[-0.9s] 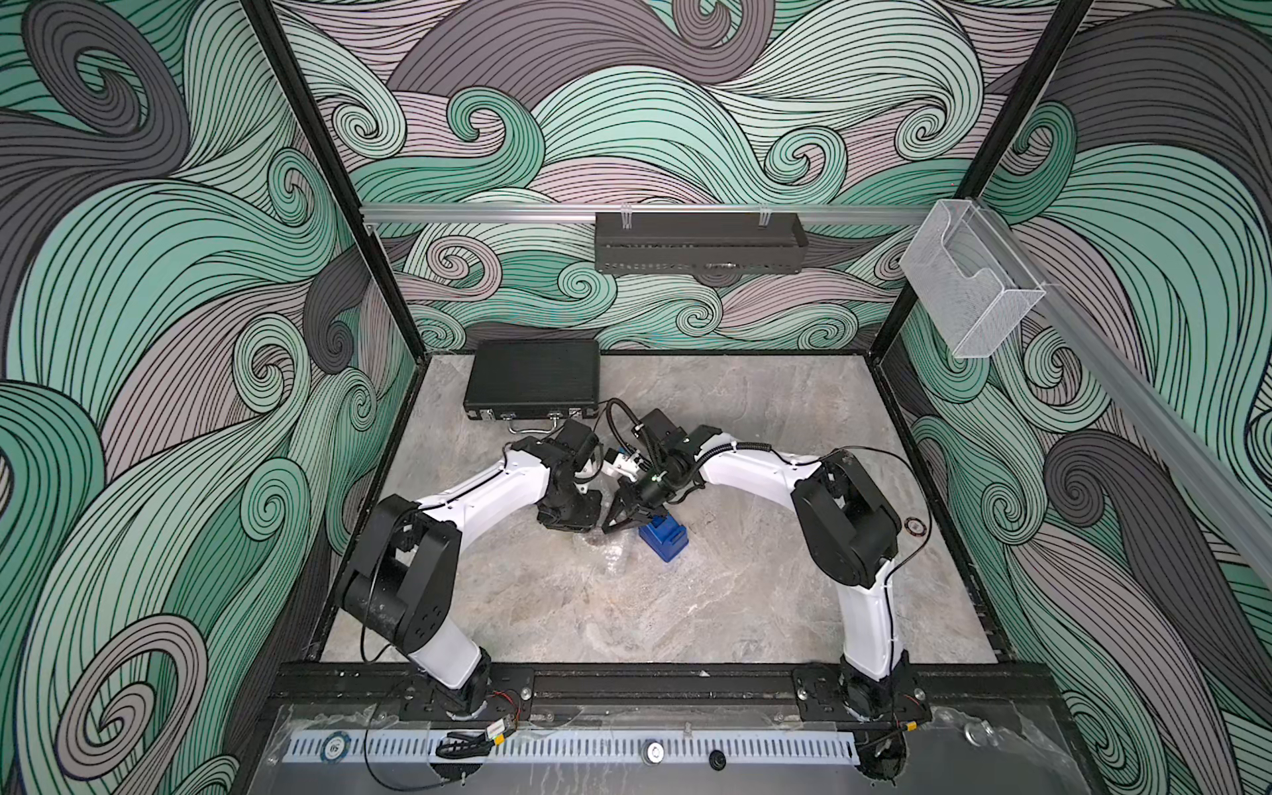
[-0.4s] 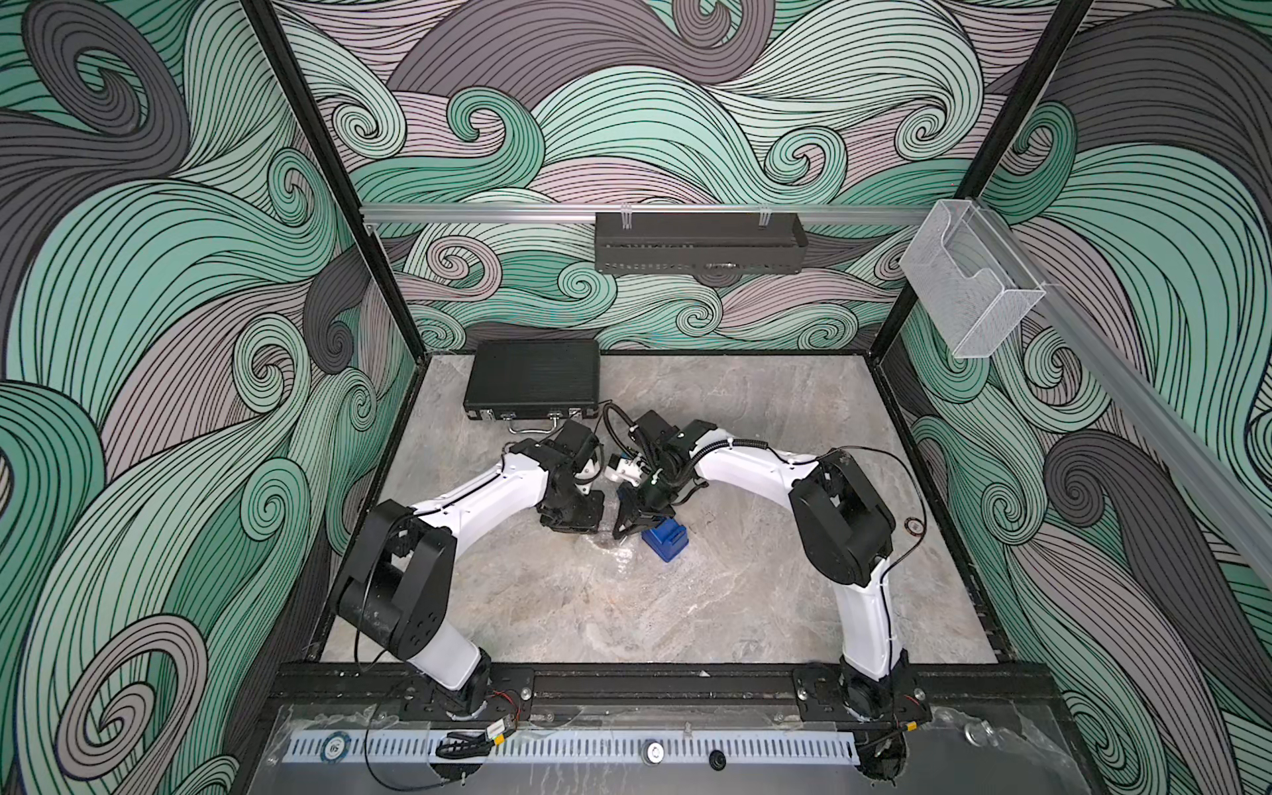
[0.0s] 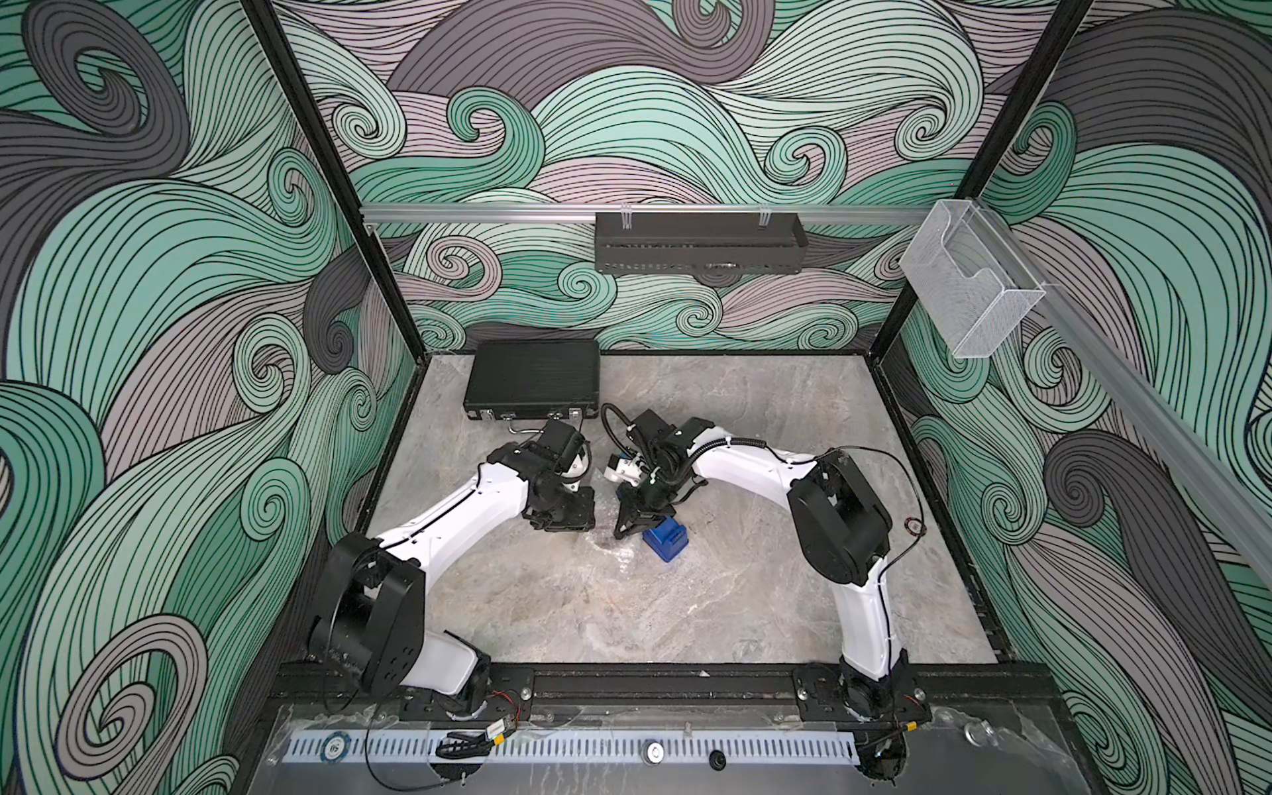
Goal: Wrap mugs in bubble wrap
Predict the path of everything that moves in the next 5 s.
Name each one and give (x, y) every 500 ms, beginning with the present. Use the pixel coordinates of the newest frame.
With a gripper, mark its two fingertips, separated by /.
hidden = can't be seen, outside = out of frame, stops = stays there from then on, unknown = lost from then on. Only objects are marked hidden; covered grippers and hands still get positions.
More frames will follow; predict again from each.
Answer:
robot's right gripper: (617, 536)/(618, 536) (616, 534)/(616, 534) (617, 534)/(618, 534) (618, 534)/(619, 534) (618, 534)/(619, 534) (617, 532)/(618, 532) (610, 524)/(619, 525) (613, 507)/(622, 508) (608, 530)/(609, 530) (614, 540)/(616, 540) (616, 550)/(617, 550)

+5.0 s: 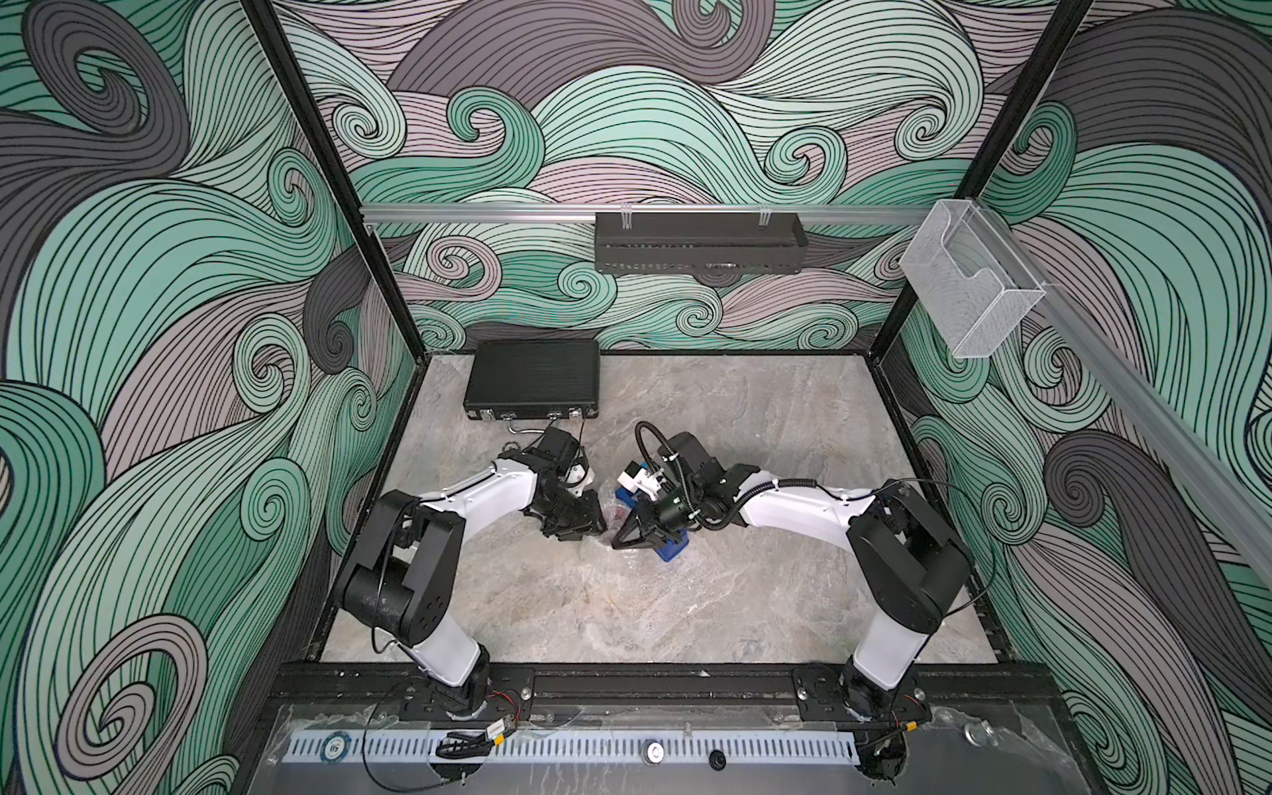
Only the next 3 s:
robot's left gripper: (591, 536)/(606, 532) (585, 537)/(612, 530) (576, 526)/(609, 520) (464, 475)/(514, 456) (442, 511)/(495, 496) (469, 465)/(514, 460) (467, 460)/(511, 455)
robot's right gripper: (613, 546)/(614, 546) (617, 549)/(621, 551) (634, 505)/(638, 506) (770, 453)/(821, 456) (757, 521)/(804, 518) (789, 478)/(835, 481) (791, 455)/(837, 457)

